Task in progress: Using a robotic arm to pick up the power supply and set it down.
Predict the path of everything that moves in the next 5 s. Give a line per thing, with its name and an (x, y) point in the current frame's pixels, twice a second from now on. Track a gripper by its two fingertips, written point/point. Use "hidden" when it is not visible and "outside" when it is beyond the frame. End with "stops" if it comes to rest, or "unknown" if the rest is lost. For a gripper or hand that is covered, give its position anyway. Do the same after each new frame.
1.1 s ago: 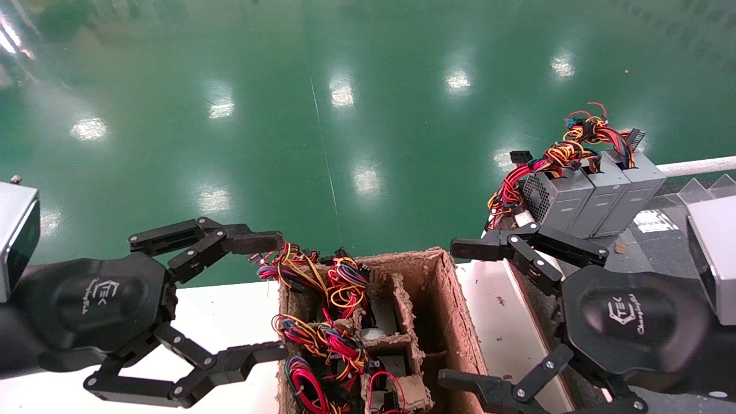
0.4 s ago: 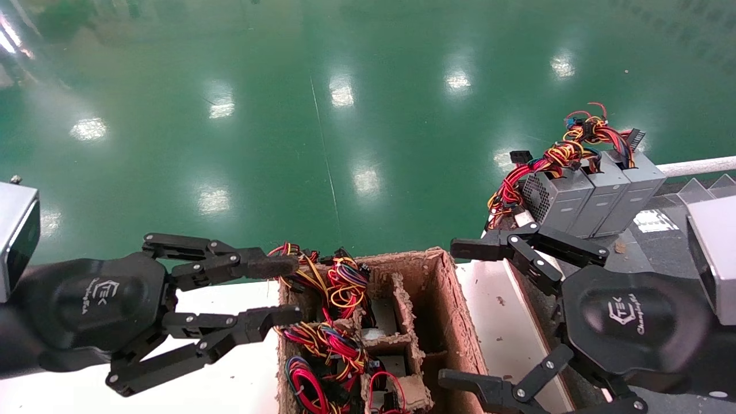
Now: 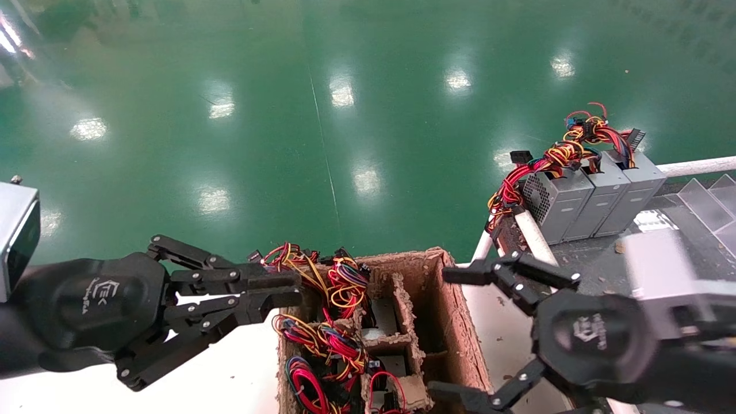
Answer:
gray power supply with colorful cables: hidden hidden hidden hidden hidden hidden (338, 405) (404, 347) (534, 227) (644, 233) (627, 241)
robot's left gripper: (301, 301)/(301, 277) (302, 292)/(302, 285) (301, 302)/(300, 276) (294, 328)/(293, 255) (281, 352)/(282, 240) (276, 359)/(279, 236) stops
robot's right gripper: (428, 395)/(437, 302) outside/(381, 391) outside outside outside outside outside/(319, 413) (405, 279)/(406, 273) (559, 163)/(561, 159) (674, 158)/(677, 154) (649, 184)/(652, 181)

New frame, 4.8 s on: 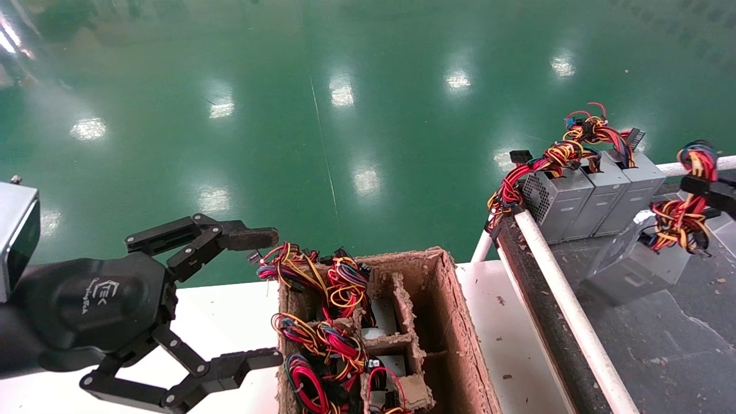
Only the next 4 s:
gray power supply with colorful cables: (646, 250) (597, 229) (583, 220) stops
robot's right gripper: (670, 180)/(673, 177) (618, 171)/(621, 168) (597, 150)/(599, 147) (591, 152)/(598, 144) (566, 167)/(584, 143) (534, 198)/(556, 155) (500, 243)/(519, 183) (464, 314)/(475, 232) (441, 389)/(446, 280)

